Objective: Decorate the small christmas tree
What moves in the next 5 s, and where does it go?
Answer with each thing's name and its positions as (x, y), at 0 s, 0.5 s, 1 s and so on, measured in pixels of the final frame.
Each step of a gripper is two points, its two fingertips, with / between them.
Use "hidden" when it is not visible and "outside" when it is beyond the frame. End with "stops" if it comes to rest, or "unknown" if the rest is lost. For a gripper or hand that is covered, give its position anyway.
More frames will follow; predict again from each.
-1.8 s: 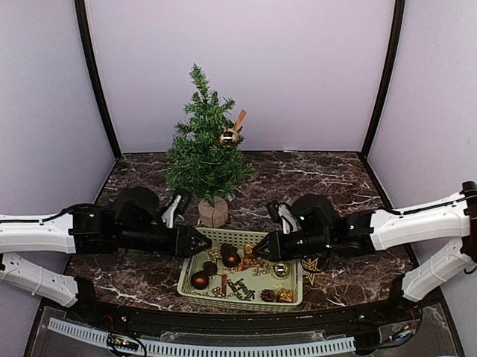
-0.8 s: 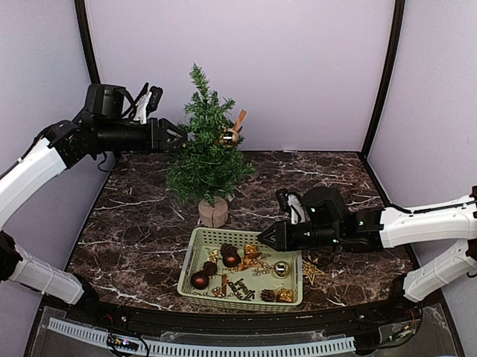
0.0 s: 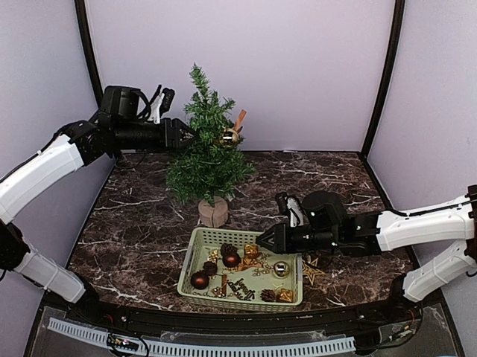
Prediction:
dark red bauble: (232, 260) (232, 260) (232, 260) (232, 260) (232, 260) (232, 260) hidden hidden hidden hidden (245, 208)
left gripper: (198, 137)/(198, 134) (195, 138)/(196, 133) (182, 179)/(183, 175) (169, 220)/(170, 216) (182, 238)/(182, 234) (194, 254)/(194, 251) (201, 262)/(201, 259) (201, 259)/(201, 256) (195, 248)/(195, 245) (200, 230)/(200, 226) (206, 216)/(206, 211)
right gripper: (256, 241)/(256, 238) (256, 242)/(256, 239) (255, 252)/(255, 248) (255, 262)/(255, 258) (243, 270)/(239, 260) (232, 276)/(225, 260) (227, 270)/(221, 253) (224, 267)/(220, 251) (225, 262)/(220, 248) (237, 232)/(236, 224) (241, 206)/(240, 201)

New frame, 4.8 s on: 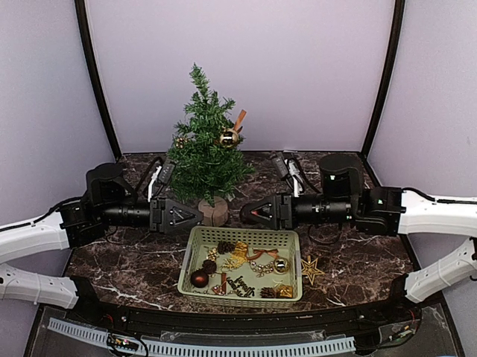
dark red bauble: (251, 214) (235, 197) (219, 177) (218, 180) (219, 198) (217, 202) (207, 202) (205, 214) (207, 215) (215, 213) (226, 206)
left gripper: (203, 218)/(203, 214) (210, 213)/(210, 206) (217, 210)/(217, 204) (218, 204)/(217, 200) (214, 196)/(213, 193) (211, 192)/(211, 189) (215, 198)/(215, 195) (215, 199)/(215, 196) (215, 198)/(215, 195) (212, 199)/(211, 195) (206, 202)/(205, 195)
right gripper: (244, 213)/(245, 208) (234, 194)/(233, 190) (216, 172)/(218, 174) (214, 175)/(217, 175) (221, 181)/(223, 179) (223, 191)/(224, 188) (215, 206)/(217, 198) (212, 213)/(214, 203) (208, 215)/(211, 206) (209, 211)/(213, 205) (215, 205)/(218, 200)

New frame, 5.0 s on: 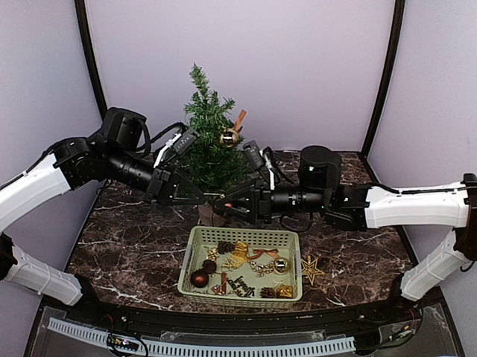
dark red bauble: (226, 206) (233, 202) (234, 200) (233, 198) (229, 202) (224, 207) (219, 205) (214, 202) (216, 199) stops
left gripper: (206, 202)/(205, 195) (203, 211)/(204, 203) (207, 209)/(207, 202) (211, 204)/(212, 199) (210, 199)/(210, 195) (207, 195)/(207, 191) (204, 192)/(204, 188) (201, 189)/(201, 186) (203, 190)/(203, 187) stops
right gripper: (215, 205)/(218, 200) (221, 201)/(224, 196) (221, 199)/(224, 194) (220, 197)/(223, 192) (217, 201)/(219, 196) (213, 207)/(215, 201) (208, 205)/(211, 199) (204, 202)/(207, 195) (206, 199)/(208, 192) stops

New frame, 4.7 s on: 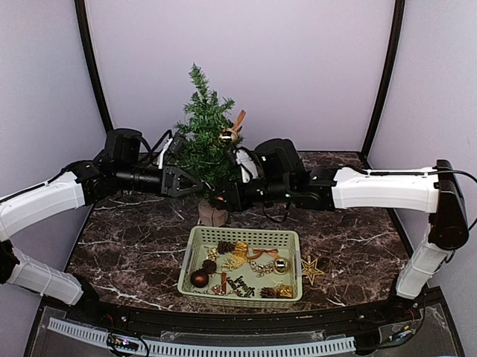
dark red bauble: (218, 199) (218, 199) (219, 196) (219, 195) (218, 194) (219, 193) (220, 192) (222, 191) stops
right gripper: (209, 200)/(211, 193) (209, 199)/(211, 193) (210, 197)/(212, 190) (210, 196)/(212, 189) (210, 194)/(212, 188) (210, 194)/(212, 187) (211, 192)/(213, 186) (212, 191)/(214, 185) (212, 190)/(215, 184) stops

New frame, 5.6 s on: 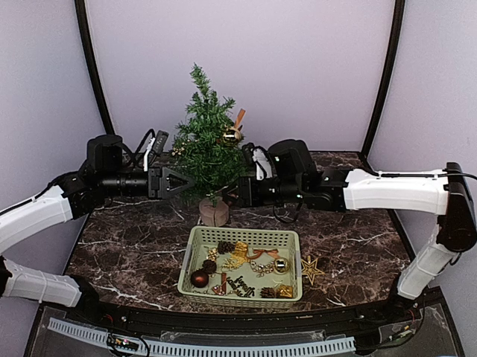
dark red bauble: (232, 196) (256, 237) (267, 273) (246, 290) (245, 293) (244, 290) (243, 286) stops
gold reindeer ornament: (236, 261) (236, 261) (236, 261) (238, 261) hidden hidden hidden hidden (232, 241) (224, 239) (225, 240)
left gripper: (194, 184)/(194, 180) (178, 222)/(178, 217) (190, 253)/(190, 249) (195, 253)/(195, 250) (200, 258)/(200, 255) (198, 258)/(198, 255) (197, 257)/(197, 254) (197, 250)/(197, 247) (201, 233)/(201, 230) (209, 232)/(208, 227) (211, 233)/(209, 223)
right gripper: (222, 195)/(224, 189) (249, 240)/(247, 233) (269, 270)/(259, 259) (249, 256)/(242, 247) (234, 277)/(228, 267) (234, 274)/(227, 263) (234, 271)/(227, 259) (235, 261)/(229, 250) (236, 240)/(234, 235) (229, 236)/(229, 232) (228, 236)/(228, 232)

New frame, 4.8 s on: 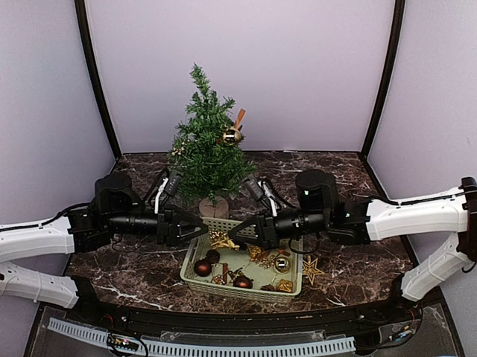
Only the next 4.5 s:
left gripper: (208, 231)/(204, 222) (218, 236)/(219, 227) (218, 234)/(218, 227) (217, 232)/(218, 226) (217, 230)/(217, 226) (216, 229)/(216, 225) (215, 228)/(215, 225) (214, 235)/(214, 231) stops
right gripper: (228, 237)/(228, 233) (229, 234)/(229, 231) (235, 234)/(235, 230) (241, 233)/(241, 229) (247, 232)/(247, 228) (241, 239)/(240, 228) (234, 246)/(233, 228) (246, 237)/(246, 227) (253, 233)/(253, 229) (250, 237)/(250, 234)

